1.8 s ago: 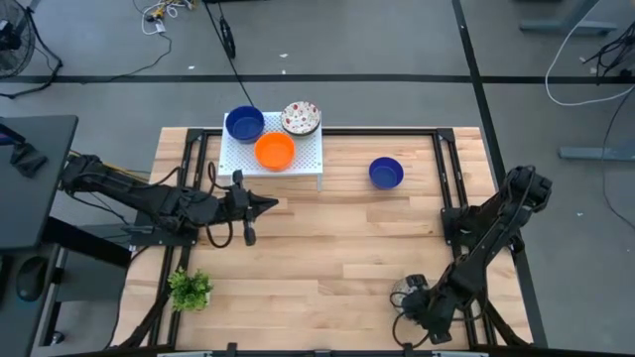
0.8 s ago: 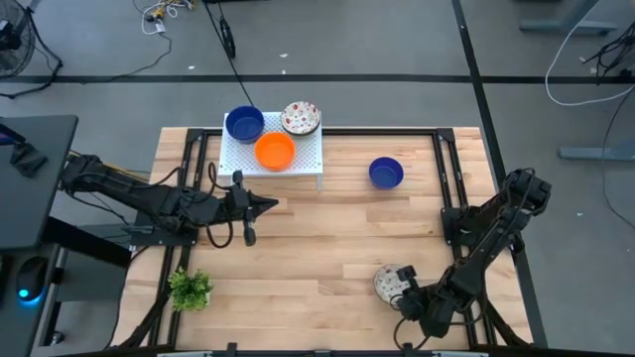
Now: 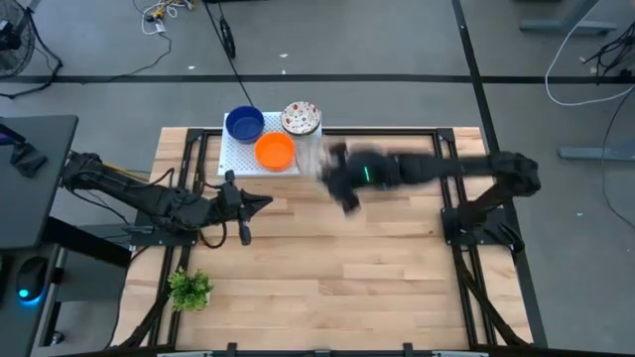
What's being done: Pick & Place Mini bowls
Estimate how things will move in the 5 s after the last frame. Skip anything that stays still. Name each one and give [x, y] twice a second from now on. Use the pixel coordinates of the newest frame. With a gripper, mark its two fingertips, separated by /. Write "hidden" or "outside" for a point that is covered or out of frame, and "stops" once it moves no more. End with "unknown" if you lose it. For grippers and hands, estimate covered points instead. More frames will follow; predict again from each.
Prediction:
white speckled bowl: [314, 158] [296, 115] stops
robot's left gripper: [274, 199]/[274, 200] [263, 188]/[264, 189] stops
robot's right gripper: [319, 188]/[319, 188] [300, 135]/[299, 134] [305, 131]/[305, 130] [304, 131]/[304, 128] [301, 130]/[301, 124] [302, 136]/[300, 122] [301, 136]/[301, 134] [296, 112]/[296, 112] [305, 100]/[305, 100] [302, 99]/[302, 99] [284, 108]/[284, 108]

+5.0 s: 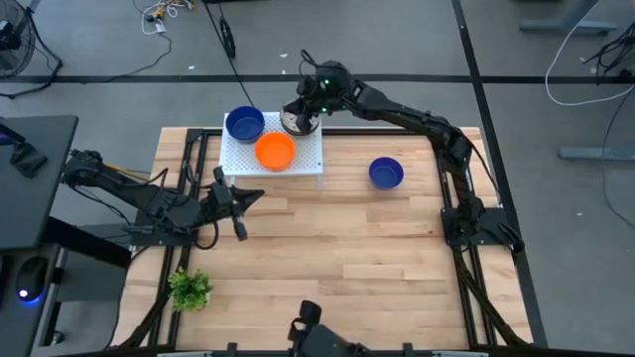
robot's right gripper: [284, 108]/[284, 108] [325, 108]/[325, 108] [387, 173]/[388, 172] [382, 194]/[385, 182] [377, 198]/[378, 190] [378, 197]/[378, 196] [374, 194]/[374, 194] [380, 173]/[382, 164] [382, 178]/[384, 166] [382, 182]/[383, 175] [381, 190]/[383, 178]

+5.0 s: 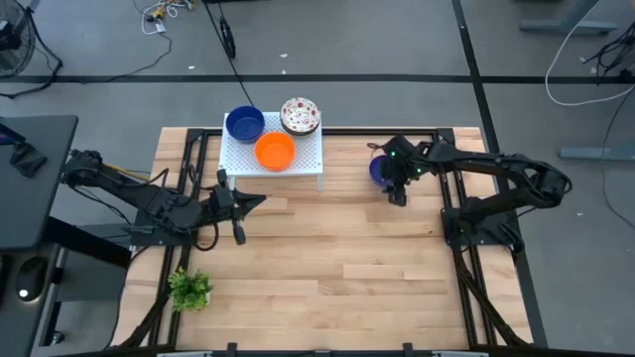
blue bowl: [386, 171] [386, 173] [370, 208] [354, 243] [346, 259] [345, 263] [344, 265] [341, 268] [338, 269] [330, 247] [286, 174]
robot's left gripper: [266, 197]/[267, 198] [266, 197]/[267, 198] [266, 197]/[267, 199] [294, 240]/[294, 242] [323, 257]/[316, 274] [334, 264]/[325, 280] [333, 263]/[329, 272] [325, 278]/[325, 279] [325, 279]/[324, 279] [323, 274]/[323, 274] [298, 206]/[298, 206]
robot's right gripper: [381, 190]/[383, 178] [385, 199]/[385, 187] [383, 196]/[383, 195] [363, 249]/[363, 249] [361, 278]/[361, 277] [361, 279]/[361, 279] [359, 278]/[359, 277] [358, 279]/[357, 279] [358, 279]/[356, 277] [363, 280]/[356, 270] [377, 289]/[366, 275]

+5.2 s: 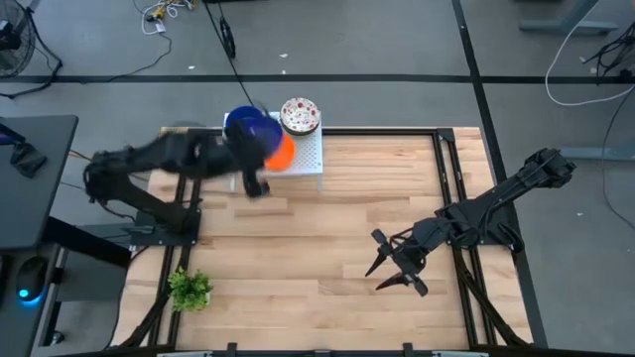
blue bowl: [261, 135] [256, 131] [251, 128] [246, 124] stops
robot's left gripper: [275, 162]/[275, 162] [261, 118]/[261, 118] [258, 114]/[258, 114] [262, 125]/[262, 125] [260, 126]/[263, 129] [246, 114]/[257, 123] [221, 134]/[228, 142] [214, 150]/[220, 158] stops
robot's right gripper: [376, 290]/[366, 277] [376, 290]/[367, 278] [378, 291]/[369, 279] [378, 291]/[369, 279] [378, 291]/[369, 279] [380, 288]/[370, 276] [373, 222]/[372, 216] [402, 189]/[402, 188] [407, 200]/[407, 200] [399, 213]/[399, 213] [398, 215]/[398, 215]

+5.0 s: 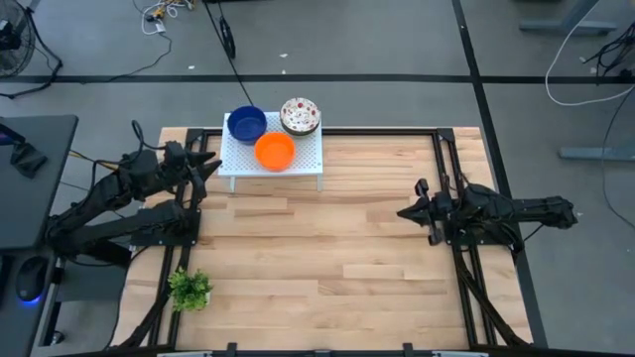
robot's left gripper: [217, 153]/[223, 161] [208, 162]/[211, 172] [213, 167]/[214, 173] [241, 189]/[241, 189] [248, 197]/[248, 197] [249, 210]/[249, 211] stops

